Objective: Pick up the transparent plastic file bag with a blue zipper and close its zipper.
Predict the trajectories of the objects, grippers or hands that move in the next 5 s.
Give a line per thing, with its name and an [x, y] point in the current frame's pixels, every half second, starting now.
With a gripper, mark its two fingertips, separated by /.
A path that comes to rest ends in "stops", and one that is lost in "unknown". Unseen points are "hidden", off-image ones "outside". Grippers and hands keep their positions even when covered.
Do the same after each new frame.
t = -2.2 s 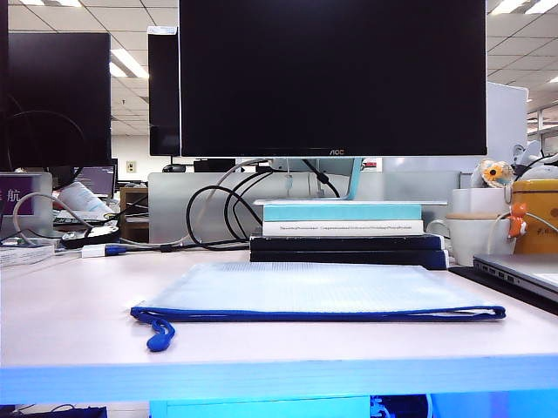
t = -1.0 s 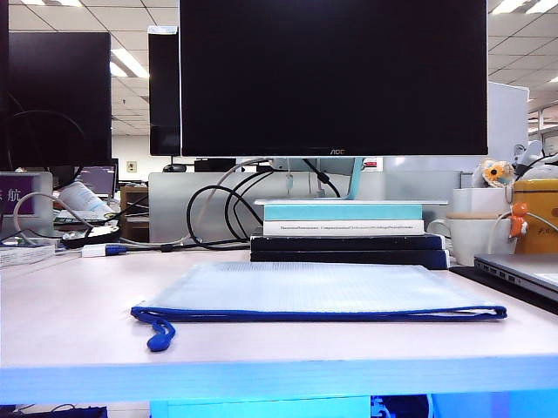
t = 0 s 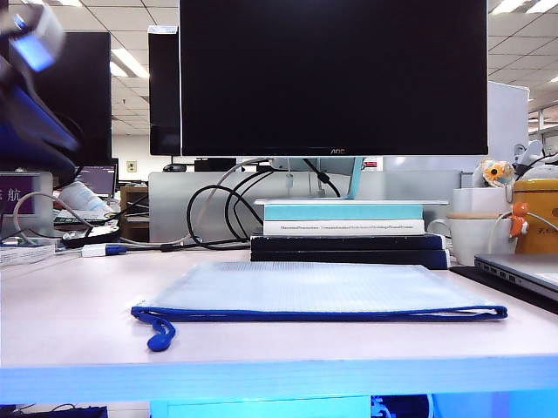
transparent file bag with blue zipper: [314, 292] [314, 292] [314, 292] [317, 291] [340, 279] [362, 260] [364, 239] [366, 210] [366, 201] [366, 196] [359, 206]
robot's left gripper: [71, 127]/[69, 157] [111, 220]/[85, 265] [129, 248]/[90, 298] [156, 284]/[126, 322] [178, 315]/[175, 319] [259, 192]/[259, 195] [304, 143]/[304, 147] [341, 82]/[342, 85] [341, 81]/[341, 84] [347, 69]/[348, 72] [347, 68]/[347, 70]
robot's right gripper: outside outside outside outside outside [491, 89]/[512, 110] [444, 32]/[455, 61] [374, 57]/[388, 84] [358, 81]/[371, 105] [342, 132]/[357, 149] [344, 105]/[344, 106]

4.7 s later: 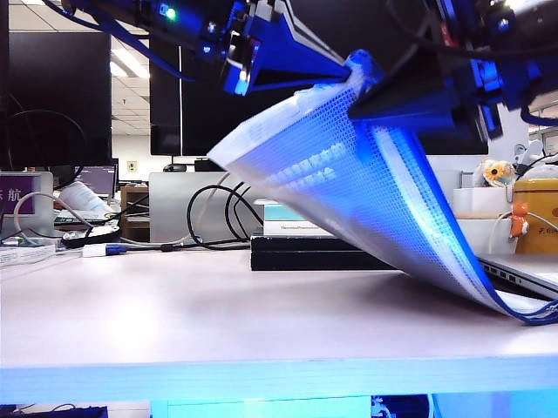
transparent file bag with blue zipper: [368, 194] [352, 217] [339, 203] [333, 193] [303, 176] [265, 167] [236, 172] [231, 176] [231, 237] [232, 302] [236, 304]
robot's left gripper: [350, 66]/[350, 69] [306, 93]/[306, 96] [314, 90]/[314, 92] [296, 65]/[296, 66] [228, 42]/[228, 43] [139, 31]/[139, 32] [110, 48]/[109, 49] [106, 58]/[106, 58] [102, 62]/[102, 64] [106, 53]/[104, 62] [92, 62]/[97, 79]
robot's right gripper: [342, 110]/[348, 118] [339, 100]/[340, 101] [336, 77]/[336, 78] [348, 132]/[348, 132] [352, 135]/[352, 136] [395, 174]/[396, 174] [465, 210]/[466, 210] [502, 207]/[503, 207] [482, 202]/[528, 195] [453, 199]/[508, 195] [504, 252]/outside

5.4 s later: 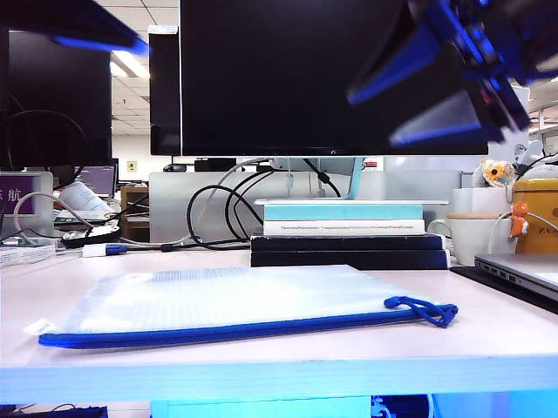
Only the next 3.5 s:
robot's left gripper: [144, 49]/[132, 40] [94, 85]/[100, 87] [19, 38]/[28, 38] outside outside outside outside outside
robot's right gripper: [346, 96]/[388, 141] [445, 81]/[499, 96] outside outside outside outside outside outside

